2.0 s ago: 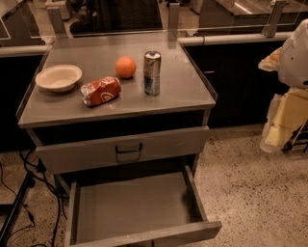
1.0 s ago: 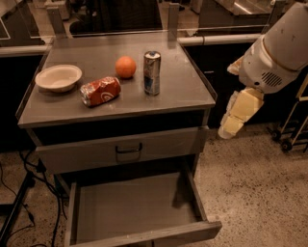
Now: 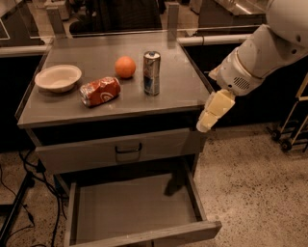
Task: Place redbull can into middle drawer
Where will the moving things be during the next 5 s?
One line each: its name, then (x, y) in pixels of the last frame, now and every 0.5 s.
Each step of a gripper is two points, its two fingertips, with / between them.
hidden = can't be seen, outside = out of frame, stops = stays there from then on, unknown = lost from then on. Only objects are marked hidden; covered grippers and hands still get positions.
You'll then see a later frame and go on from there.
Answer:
robot gripper with yellow fingers: (201, 129)/(210, 75) (198, 127)/(212, 77) (186, 119)/(205, 78) (178, 114)/(201, 78) (175, 111)/(198, 77) (159, 97)/(186, 68) (152, 91)/(180, 64) (148, 90)/(174, 63) (141, 89)/(164, 63) (136, 88)/(156, 64) (137, 84)/(152, 67)

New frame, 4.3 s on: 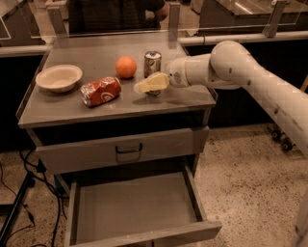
silver and blue Red Bull can: (152, 73) (153, 72) (153, 72) (154, 72) (154, 72) (156, 70) (160, 72) (165, 77) (167, 83) (172, 97) (178, 124)
robot gripper with yellow fingers: (136, 89)/(158, 64) (137, 85)/(154, 66) (138, 82)/(149, 68) (138, 80)/(146, 69) (142, 78)/(147, 70) (143, 77)/(149, 69) (146, 79)/(153, 70) (149, 83)/(158, 73) (150, 88)/(161, 78) (156, 100)/(172, 90) (162, 126)/(182, 116)

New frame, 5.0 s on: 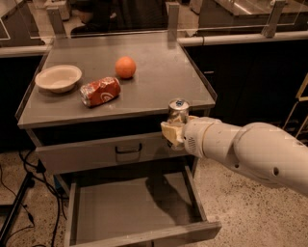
silver and blue Red Bull can: (178, 124) (177, 128) (164, 146) (163, 150) (161, 155) (157, 165) (155, 172) (155, 178) (154, 183) (152, 185) (146, 189)
robot gripper with yellow fingers: (162, 126)/(182, 116) (161, 129)/(182, 120) (150, 146)/(171, 138) (151, 149)/(171, 142) (149, 154)/(170, 149) (145, 163)/(166, 159) (144, 169)/(163, 167) (144, 174)/(164, 174) (143, 180)/(162, 179) (141, 183)/(159, 182) (135, 188)/(152, 186)

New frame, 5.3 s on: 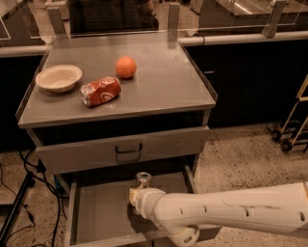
silver and blue Red Bull can: (142, 192) (139, 194) (137, 195) (136, 197) (134, 199) (134, 202) (133, 205) (131, 205) (130, 206) (129, 210) (129, 210)
robot gripper with yellow fingers: (131, 191)/(148, 188) (129, 194)/(144, 191) (127, 195)/(142, 192) (126, 197)/(141, 194) (125, 198)/(140, 196) (124, 201)/(139, 199) (124, 203)/(139, 201) (123, 204)/(137, 202) (122, 206)/(137, 205) (122, 209)/(136, 208) (120, 211)/(138, 208)

